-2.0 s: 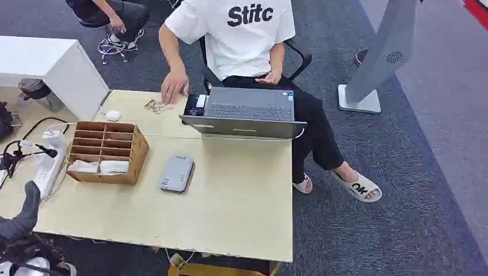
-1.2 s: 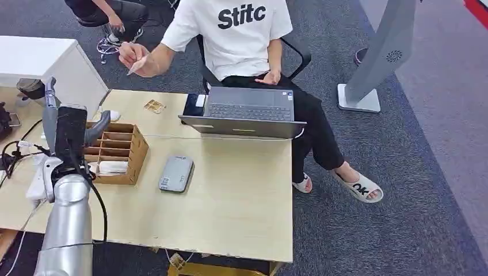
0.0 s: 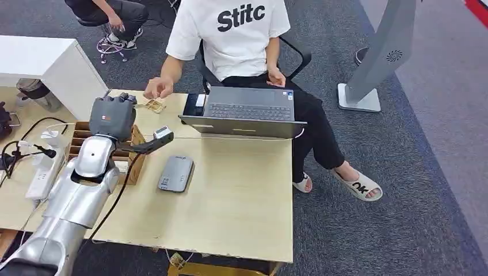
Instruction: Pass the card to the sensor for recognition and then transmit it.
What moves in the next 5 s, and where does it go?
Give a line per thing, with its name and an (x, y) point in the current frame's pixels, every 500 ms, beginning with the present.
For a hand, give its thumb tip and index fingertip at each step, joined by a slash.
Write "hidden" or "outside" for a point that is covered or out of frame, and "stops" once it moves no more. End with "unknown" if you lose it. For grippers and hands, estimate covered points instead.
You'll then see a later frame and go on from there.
tan printed card: (137, 106) (178, 147) (174, 159) (172, 164) (169, 134) (143, 73) (125, 36) (143, 65) (154, 94) (152, 107) (152, 107)
grey robot hand: (131, 109)/(133, 100) (175, 149)/(179, 139) (170, 160)/(173, 149) (168, 165)/(171, 154) (166, 137)/(170, 127) (138, 78)/(139, 66) (118, 43)/(117, 30) (133, 77)/(128, 40) (124, 129)/(120, 78) (91, 175)/(91, 127) (98, 171)/(104, 133)
human hand on the left: (162, 96)/(153, 98) (170, 101)/(164, 101) (171, 102)/(164, 102) (171, 103)/(165, 103) (172, 103)/(165, 103) (147, 76)/(145, 82) (125, 41)/(122, 49) (139, 61)/(135, 65) (148, 89)/(142, 91) (143, 101)/(135, 105) (142, 101)/(136, 105)

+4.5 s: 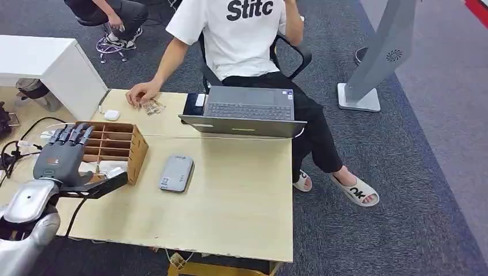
grey robot hand: (91, 175)/(91, 127) (98, 171)/(104, 133) (105, 167)/(116, 138) (110, 166)/(123, 143) (112, 168)/(124, 147) (115, 171)/(125, 151) (115, 173)/(125, 155) (115, 174)/(124, 159) (113, 175)/(119, 164) (114, 176)/(118, 167) (118, 171)/(121, 162)

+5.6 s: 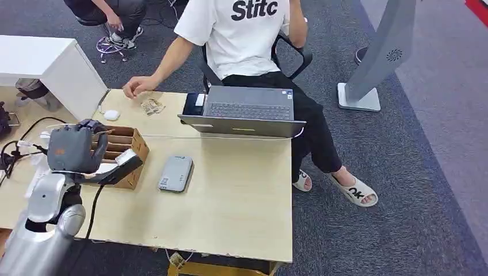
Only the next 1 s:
grey robot hand: (104, 136)/(102, 127) (77, 76)/(75, 66) (97, 65)/(93, 52)
human hand on the left: (136, 93)/(130, 96) (79, 69)/(76, 79) (96, 58)/(95, 68)
human hand on the right: outside (285, 56)/(286, 65) (292, 63)/(292, 73)

